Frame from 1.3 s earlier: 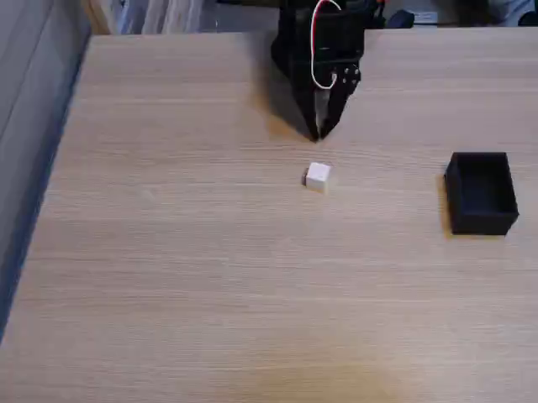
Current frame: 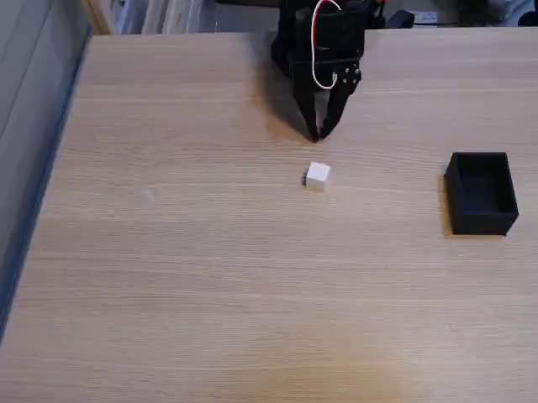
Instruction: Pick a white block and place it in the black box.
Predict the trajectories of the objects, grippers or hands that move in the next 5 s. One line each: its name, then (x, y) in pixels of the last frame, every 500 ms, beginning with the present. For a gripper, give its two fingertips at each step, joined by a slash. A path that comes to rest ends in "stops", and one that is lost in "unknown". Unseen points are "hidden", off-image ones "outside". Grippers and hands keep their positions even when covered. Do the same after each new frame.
white block: (318, 176) (318, 176) (318, 176) (318, 176) (318, 176) (318, 176) (318, 176) (318, 176) (312, 177) (346, 172) (410, 161)
gripper: (319, 137)/(319, 137) (318, 138)/(318, 138) (316, 130)/(316, 130) (325, 137)/(349, 138) (311, 156)/(345, 159) (303, 163)/(337, 167) (306, 171)/(340, 175) (306, 179)/(338, 182) (304, 182)/(318, 183) (316, 176)/(331, 175) (425, 152)/(437, 146)

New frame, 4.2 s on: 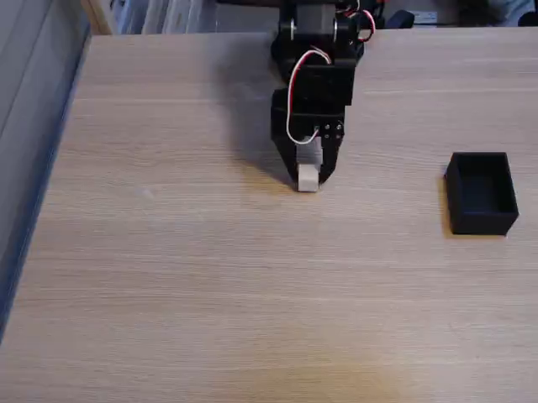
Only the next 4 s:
white block: (308, 178) (372, 168) (435, 157) (485, 153) (480, 174) (474, 195) (472, 203) stops
gripper: (301, 184)/(315, 185) (359, 167)/(373, 164) (454, 150)/(466, 143) (479, 164)/(492, 157) (486, 170)/(505, 160) (469, 171)/(472, 169) (379, 150)/(379, 150) (329, 135)/(329, 135) (317, 136)/(317, 136)

